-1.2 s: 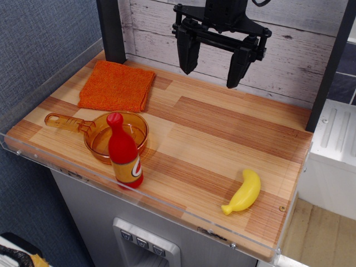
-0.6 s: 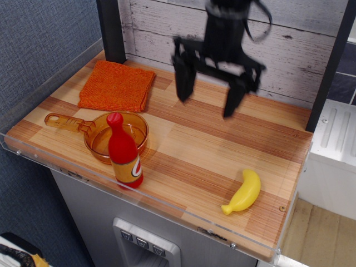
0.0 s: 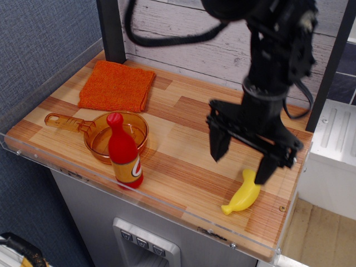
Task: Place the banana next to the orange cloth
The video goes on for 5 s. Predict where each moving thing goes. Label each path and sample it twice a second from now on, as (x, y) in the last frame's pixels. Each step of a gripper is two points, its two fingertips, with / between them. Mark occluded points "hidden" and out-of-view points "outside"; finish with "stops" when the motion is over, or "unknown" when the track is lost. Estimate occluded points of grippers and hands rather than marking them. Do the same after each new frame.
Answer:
yellow toy banana: (246, 193) (246, 193) (245, 194) (237, 173) (223, 138) (211, 109) (202, 107) (193, 105) (188, 107) (178, 109) (176, 109)
black robot gripper: (216, 161)/(259, 184) (224, 186)/(262, 210) (230, 195)/(257, 212) (224, 179)/(248, 190) (211, 145)/(235, 152) (199, 117)/(222, 120) (191, 115)/(213, 116) (183, 112)/(203, 112) (178, 115)/(202, 115) (170, 111)/(204, 112) (171, 92)/(210, 94)

